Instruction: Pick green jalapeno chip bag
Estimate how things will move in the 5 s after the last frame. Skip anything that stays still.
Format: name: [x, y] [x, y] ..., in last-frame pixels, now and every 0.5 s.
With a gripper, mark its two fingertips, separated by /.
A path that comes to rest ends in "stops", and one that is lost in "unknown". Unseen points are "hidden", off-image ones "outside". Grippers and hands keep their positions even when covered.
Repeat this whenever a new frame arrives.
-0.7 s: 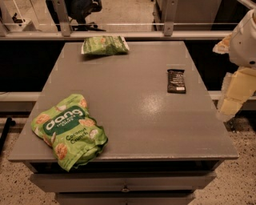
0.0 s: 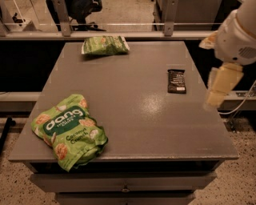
robot gripper with yellow fingers: [208, 107]/[200, 45] [180, 90]/[173, 36] [159, 76]/[157, 28] [155, 74]/[155, 26] [141, 65]/[150, 21] [125, 55]/[142, 17] [114, 54]/[132, 22] [107, 54]/[126, 26] [104, 54]/[122, 29] [103, 52]/[117, 33] [105, 45]/[112, 35]

